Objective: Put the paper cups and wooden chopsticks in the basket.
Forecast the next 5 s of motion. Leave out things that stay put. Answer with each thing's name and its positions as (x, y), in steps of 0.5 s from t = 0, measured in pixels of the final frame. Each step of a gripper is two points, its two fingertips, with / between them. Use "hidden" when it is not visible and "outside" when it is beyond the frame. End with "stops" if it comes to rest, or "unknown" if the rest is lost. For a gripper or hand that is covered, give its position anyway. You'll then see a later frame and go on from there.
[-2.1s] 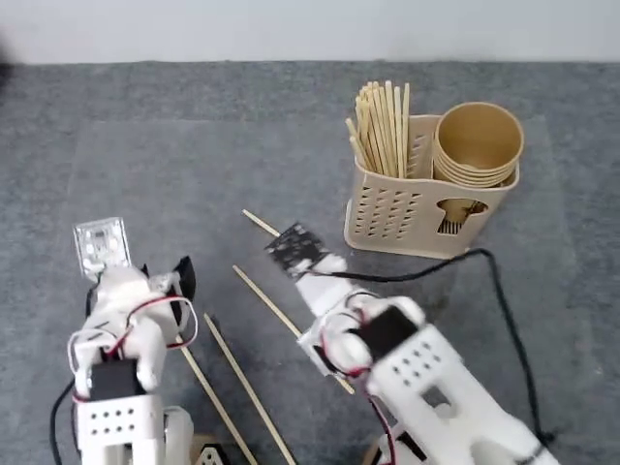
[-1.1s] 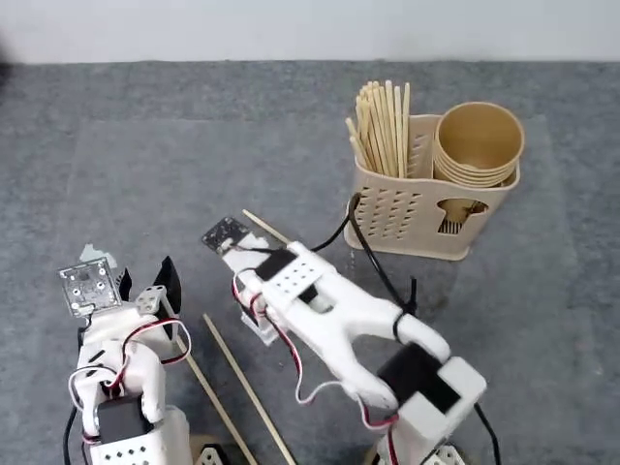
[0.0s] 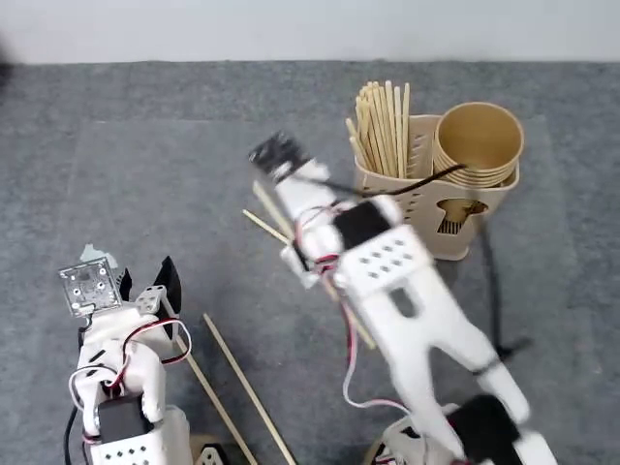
wooden chopstick: (315, 264) (395, 145) (400, 151) (404, 157) (413, 160) stops
wooden chopstick: (310, 257) (310, 257) (310, 257) (310, 257) (310, 257) (310, 257) (310, 257) (311, 266) (315, 273) (325, 229) (348, 154)
right gripper: (303, 259)/(315, 251) (384, 114)/(396, 112) (394, 118)/(416, 116) (405, 122)/(436, 120) (321, 209)/(366, 190) (287, 273)/(320, 248) (288, 265)/(315, 243) (291, 262)/(308, 248) (297, 258)/(306, 251) (309, 214)/(320, 208) (337, 139)/(350, 135)

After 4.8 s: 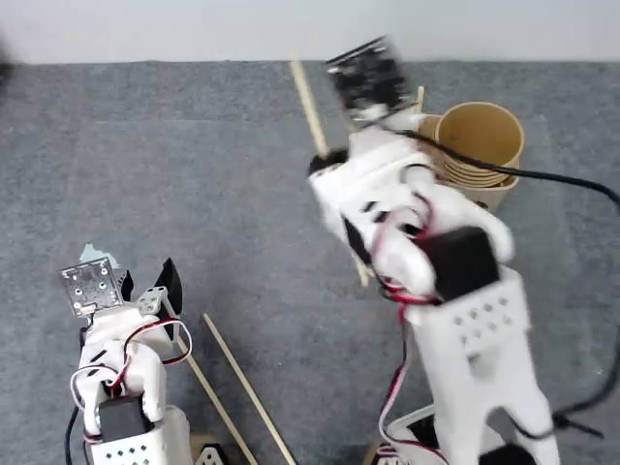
wooden chopstick: (330, 170) (373, 131) (398, 127) (395, 157) stops
wooden chopstick: (250, 390) (250, 390) (250, 390) (250, 390) (250, 390) (250, 390) (250, 390) (250, 390) (248, 391) (235, 388) (227, 367)
wooden chopstick: (216, 401) (216, 401) (216, 401) (216, 401) (216, 401) (216, 401) (216, 401) (216, 402) (226, 400) (224, 395) (220, 376)
left gripper: (128, 269)/(170, 258) (128, 269)/(170, 258) (129, 269)/(170, 258) (133, 269)/(175, 258) (134, 276)/(163, 270) (126, 282)/(153, 272) (147, 311)/(192, 300) (169, 341)/(231, 328) (187, 337)/(219, 330) (184, 321)/(201, 315) (172, 295)/(197, 284)
right gripper: (319, 160)/(332, 155) (364, 108)/(378, 105) (391, 103)/(409, 99) (394, 138)/(432, 125) (376, 271)/(415, 275) (367, 285)/(400, 293) stops

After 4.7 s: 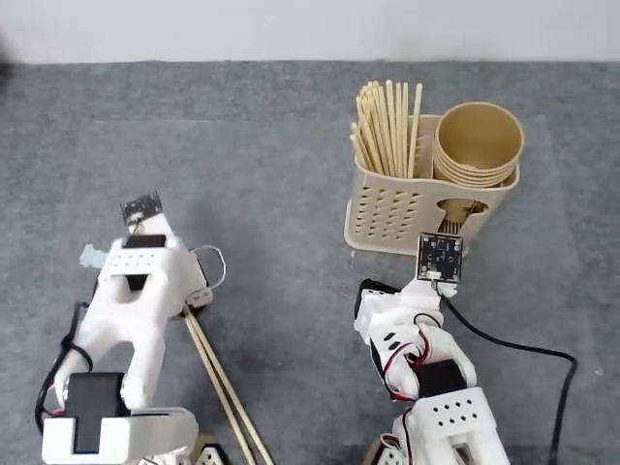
wooden chopstick: (229, 387) (226, 354) (223, 322) (223, 309) (223, 310) (218, 312) (207, 316) (205, 317) (205, 317) (201, 316) (200, 316)
wooden chopstick: (222, 393) (218, 365) (215, 336) (213, 325) (212, 325) (209, 326) (202, 328) (201, 328) (200, 328) (199, 329) (195, 330)
left gripper: (181, 315)/(196, 309) (165, 281)/(197, 267) (150, 247)/(199, 224) (155, 273)/(210, 252) (179, 303)/(232, 290) (193, 312)/(235, 305) (189, 307)/(209, 303) (180, 289)/(199, 284) (176, 285)/(201, 279) (181, 278)/(196, 274) (175, 271)/(191, 267)

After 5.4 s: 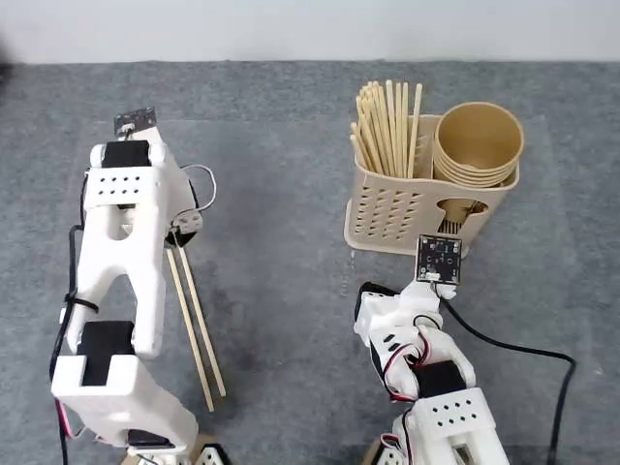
left gripper: (165, 247)/(182, 244) (165, 280)/(192, 275) (169, 280)/(191, 275) (173, 279)/(190, 275) (176, 287)/(195, 285) (178, 301)/(204, 299) (185, 304)/(208, 301) (184, 294)/(201, 292) (176, 288)/(194, 285) (174, 293)/(195, 290) (172, 298)/(195, 295)

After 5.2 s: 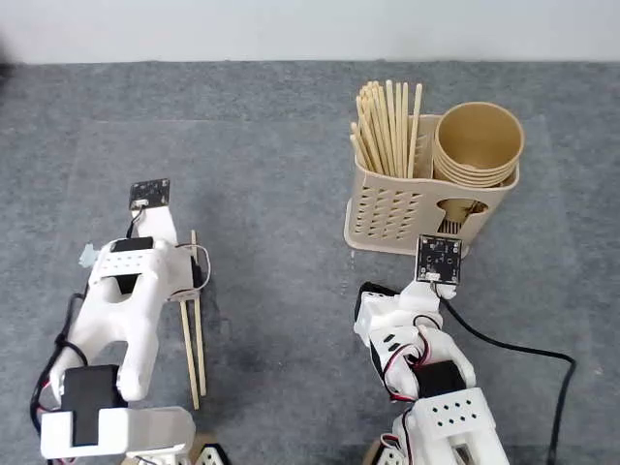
wooden chopstick: (186, 326) (181, 327) (168, 283) (250, 171) (303, 166) (357, 161) (388, 158) stops
left gripper: (171, 300)/(196, 297) (175, 303)/(186, 303) (157, 244)/(170, 243) (239, 155)/(252, 152) (285, 118)/(309, 115) (330, 80)/(366, 78) (331, 65)/(376, 61) (229, 158)/(268, 153) (179, 266)/(212, 263) (183, 312)/(212, 311) (185, 316)/(199, 316)

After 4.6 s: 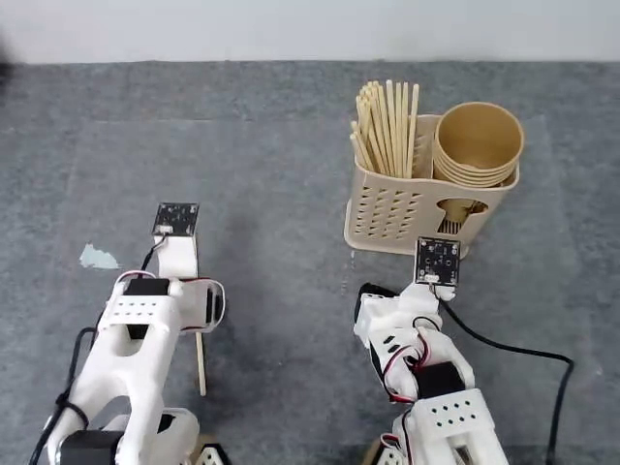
wooden chopstick: (198, 313) (190, 314) (189, 316) (190, 317) (186, 317) (185, 292) (211, 198) (282, 56) (327, 74) (367, 136) (385, 170)
left gripper: (184, 317)/(212, 316) (185, 316)/(196, 316) (181, 310)/(212, 310) (176, 309)/(219, 308) (177, 301)/(202, 300) (177, 269)/(188, 267) (203, 186)/(215, 183) (266, 41)/(278, 37) (314, 60)/(325, 56) (352, 106)/(378, 99) (345, 105)/(392, 93)

